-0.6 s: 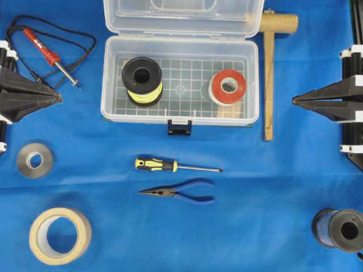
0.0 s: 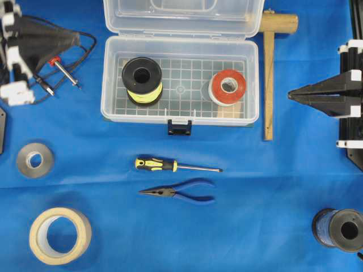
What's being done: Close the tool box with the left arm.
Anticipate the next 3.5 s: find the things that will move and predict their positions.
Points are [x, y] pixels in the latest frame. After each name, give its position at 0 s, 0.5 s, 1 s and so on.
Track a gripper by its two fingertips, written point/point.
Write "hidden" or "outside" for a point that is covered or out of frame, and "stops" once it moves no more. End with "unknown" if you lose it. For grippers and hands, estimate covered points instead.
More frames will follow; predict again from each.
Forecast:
translucent plastic toolbox lid: [183, 12] [183, 12] [183, 12] [183, 12] [184, 11] [188, 27] [190, 55] [183, 67]
robot's left gripper: [76, 43]/[76, 46] outside outside outside outside [159, 2]/[170, 43] [145, 98]/[147, 142] [123, 88]/[118, 138]
robot's right gripper: [318, 85]/[318, 76] [310, 89]/[309, 81] [306, 91]/[306, 83] [303, 93]/[303, 85] [303, 93]/[303, 85] [304, 93]/[304, 85] [308, 91]/[307, 84] [311, 90]/[311, 82]

